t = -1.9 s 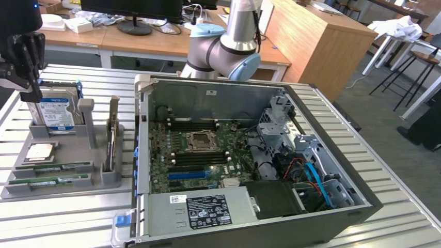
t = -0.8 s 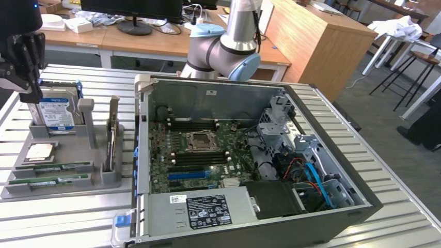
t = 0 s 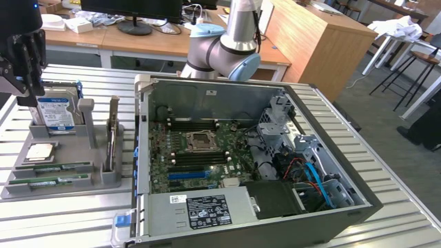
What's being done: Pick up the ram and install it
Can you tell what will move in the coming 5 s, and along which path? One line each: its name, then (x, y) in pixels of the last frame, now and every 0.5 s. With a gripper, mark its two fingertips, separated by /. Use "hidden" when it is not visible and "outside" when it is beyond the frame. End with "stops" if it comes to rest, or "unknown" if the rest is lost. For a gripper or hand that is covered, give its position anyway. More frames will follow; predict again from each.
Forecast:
gripper: (36, 95)/(29, 105) (37, 95)/(30, 105) (40, 96)/(34, 106) (40, 97)/(34, 107) (41, 99)/(35, 109) (42, 101)/(36, 111) (42, 104)/(37, 113) (43, 106)/(38, 115) (44, 108)/(38, 118) (45, 110)/(39, 120) (45, 112)/(40, 122)

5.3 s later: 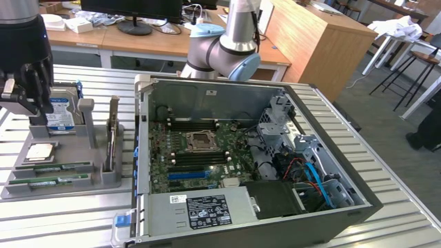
gripper: (46, 113)/(40, 123) (47, 115)/(41, 125) (47, 117)/(42, 127) (48, 119)/(43, 129) (49, 121)/(43, 131) (49, 122)/(44, 132) (50, 124)/(45, 134) (50, 126)/(45, 136) (51, 127)/(46, 137) stops

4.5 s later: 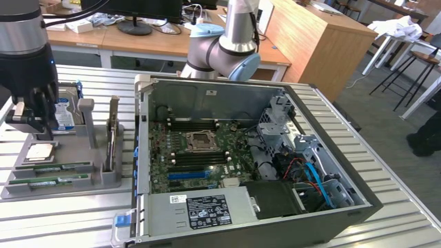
gripper: (51, 129)/(47, 139) (52, 130)/(47, 140) (52, 132)/(48, 142) (53, 133)/(48, 143) (53, 134)/(49, 144) (53, 134)/(49, 144) (53, 136)/(48, 146) (52, 138)/(47, 148) (51, 139)/(46, 150) stops

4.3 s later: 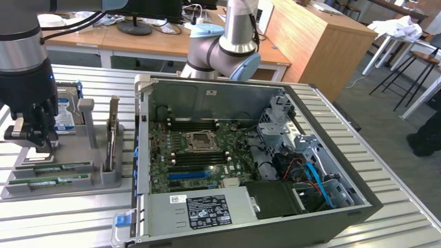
gripper: (51, 140)/(46, 151) (51, 141)/(46, 151) (51, 142)/(46, 153) (52, 144)/(47, 155) (53, 146)/(48, 157) (53, 148)/(49, 158) (54, 149)/(49, 160) (55, 151)/(50, 162) (55, 152)/(51, 163) stops

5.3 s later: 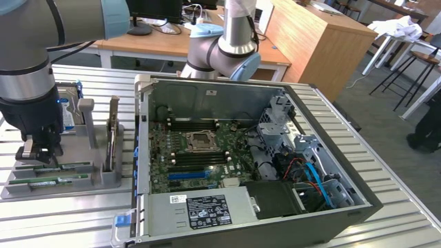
gripper: (56, 156)/(52, 166) (56, 157)/(52, 167) (55, 159)/(51, 170) (55, 159)/(51, 170) (55, 159)/(51, 170) (55, 159)/(51, 170) (56, 160)/(51, 171) (56, 162)/(52, 172) (57, 163)/(52, 174) stops

